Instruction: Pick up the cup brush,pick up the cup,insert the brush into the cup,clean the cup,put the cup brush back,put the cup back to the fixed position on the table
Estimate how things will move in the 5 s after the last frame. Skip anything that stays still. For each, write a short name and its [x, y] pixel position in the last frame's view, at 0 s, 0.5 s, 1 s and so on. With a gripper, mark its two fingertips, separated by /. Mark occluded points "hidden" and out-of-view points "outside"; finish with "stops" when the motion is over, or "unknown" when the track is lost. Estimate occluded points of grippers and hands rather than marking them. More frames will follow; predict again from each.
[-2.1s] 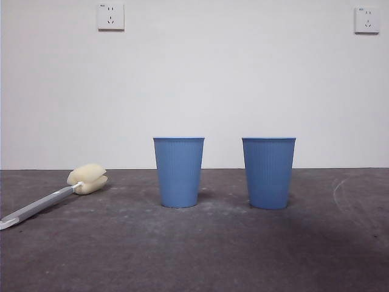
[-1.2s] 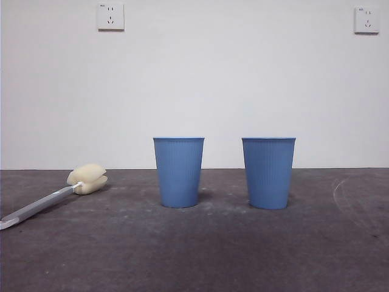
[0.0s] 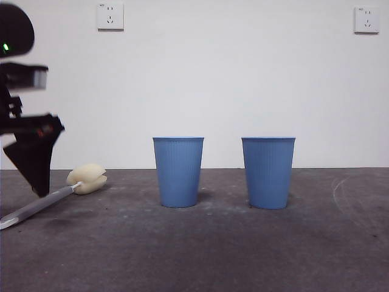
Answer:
sponge cup brush with grey handle: [56, 196] [56, 196] [59, 186] [64, 170] [64, 72] [52, 34] [55, 36] [56, 36] [56, 36] [58, 40] [69, 62]
blue ribbed plastic cup: [269, 173] [269, 173] [269, 173] [269, 173] [269, 173] [269, 173] [269, 173] [269, 173] [269, 173] [266, 170] [278, 149]
left gripper: [44, 196]/[0, 201] [48, 221]/[0, 226] [41, 209]/[10, 209] [36, 188]/[27, 188] [23, 88]/[15, 88] outside outside outside outside outside outside
right gripper: outside outside outside outside outside [325, 104]/[375, 130] [278, 154]/[329, 161] [259, 185]/[309, 189] [241, 184]/[287, 186] [246, 191]/[276, 192] [267, 174]/[301, 172]

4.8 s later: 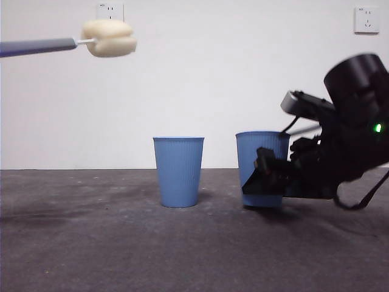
sponge cup brush with grey handle: [60, 44] [86, 90] [111, 106] [121, 136] [176, 157] [133, 151] [116, 143] [142, 150] [133, 149] [65, 113] hidden
blue ribbed plastic cup: [263, 169] [305, 116] [352, 116] [332, 157] [309, 165] [307, 161] [299, 156] [284, 153] [272, 151] [259, 147] [226, 36]
left gripper: outside [5, 101]/[0, 105] [5, 106]/[0, 112] [0, 127]/[0, 132] [75, 155]/[62, 162] [29, 146]/[24, 152] [2, 136]/[0, 142] [28, 149]/[20, 156] [21, 149]/[15, 155] outside outside
right gripper: [243, 191]/[275, 192] [307, 147]/[344, 139] [386, 152]/[387, 140] [385, 191]/[378, 173] [359, 197]/[353, 178] [357, 191]/[350, 172] [348, 185]/[342, 167] [330, 182]/[326, 164] [317, 182]/[315, 163] [301, 180]/[302, 162] [231, 58]/[267, 51]

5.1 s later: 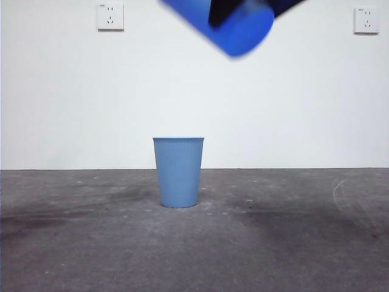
sponge cup brush with grey handle: hidden [52, 174] [55, 191] [58, 201] stops
blue ribbed plastic cup: [218, 7] hidden hidden hidden [263, 0] [300, 65] [276, 127] [264, 149] [264, 168] [261, 169] [263, 172]
left gripper: outside [22, 195]/[14, 196] [29, 211]/[20, 213] [40, 221]/[15, 221] [55, 187]/[1, 195] [52, 105]/[1, 124] stops
right gripper: [213, 26]/[258, 21] outside outside outside outside [280, 100]/[321, 100] [260, 156]/[293, 156] [249, 174]/[279, 174] [246, 191]/[276, 191] [245, 200]/[275, 199] [247, 203]/[292, 205]

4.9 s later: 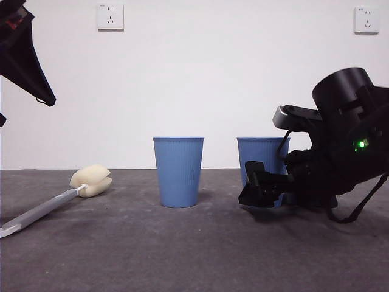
left gripper: [53, 105]/[4, 124] [50, 109]/[1, 128] [52, 103]/[0, 116] [61, 68]/[0, 78] outside outside outside outside outside outside outside
right gripper: [239, 201]/[284, 202] [278, 210]/[322, 217] outside outside outside outside outside outside outside outside outside

